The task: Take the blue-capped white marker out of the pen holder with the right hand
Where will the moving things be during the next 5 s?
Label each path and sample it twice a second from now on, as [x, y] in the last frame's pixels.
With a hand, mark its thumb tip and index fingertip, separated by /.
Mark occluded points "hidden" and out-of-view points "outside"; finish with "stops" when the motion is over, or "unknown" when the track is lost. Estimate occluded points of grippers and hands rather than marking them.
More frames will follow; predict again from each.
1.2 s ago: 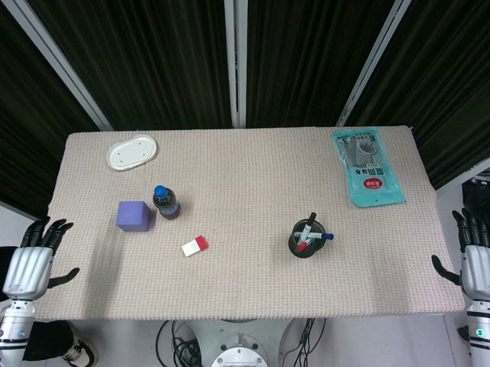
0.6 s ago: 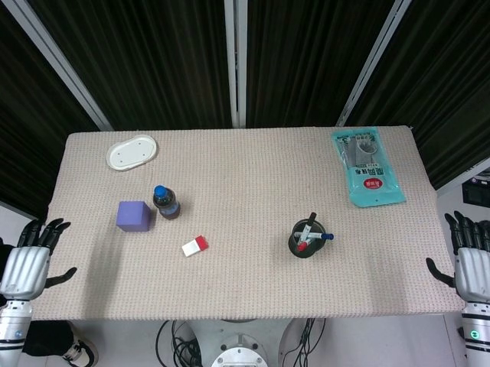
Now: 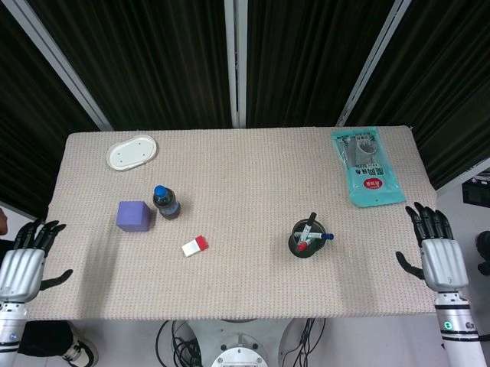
blue-capped white marker: [314, 236] [314, 236] [314, 236] [314, 236] [314, 235] [315, 234] [327, 226] [342, 218] [351, 218] [346, 230] [348, 240]
right robot hand: [397, 252]/[407, 206] [345, 244]/[341, 200] [332, 243]/[326, 213] [328, 239]/[323, 222] [325, 237]/[323, 231] [326, 236]/[324, 231] [340, 232]/[338, 226] [358, 226]/[355, 221] [364, 226]/[361, 221] [356, 239]/[352, 227] [352, 258]/[343, 214]

